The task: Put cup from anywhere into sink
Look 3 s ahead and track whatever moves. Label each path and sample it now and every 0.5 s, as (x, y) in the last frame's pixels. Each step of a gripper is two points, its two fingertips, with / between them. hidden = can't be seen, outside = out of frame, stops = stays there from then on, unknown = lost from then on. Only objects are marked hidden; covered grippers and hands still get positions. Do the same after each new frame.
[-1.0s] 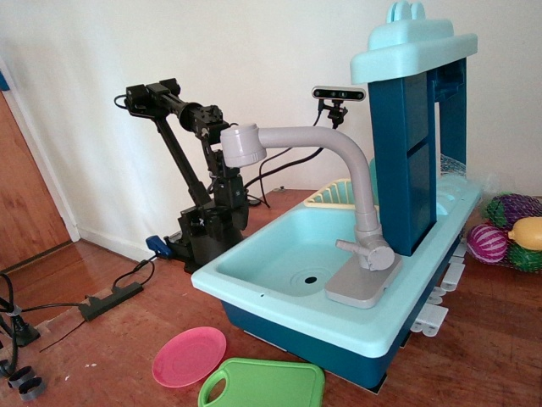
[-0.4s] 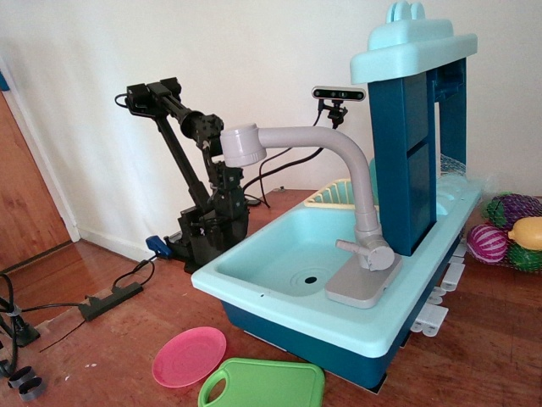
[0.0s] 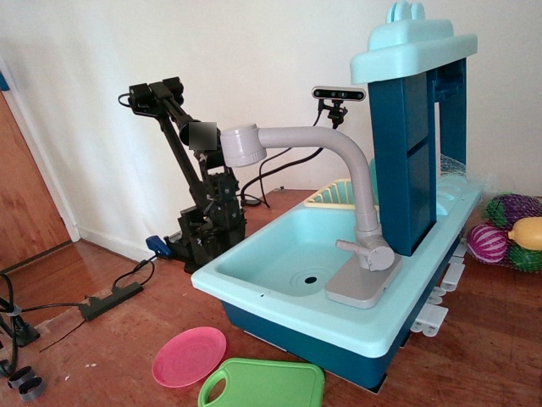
pink plastic cup: hidden hidden hidden (217, 281) (218, 282) (230, 232) (251, 221)
black robot gripper: (218, 265)/(243, 249) (213, 274)/(240, 260) (218, 274)/(246, 260) (218, 277)/(237, 267) (222, 274)/(227, 270) (231, 222)/(237, 219) (257, 210)/(263, 207)

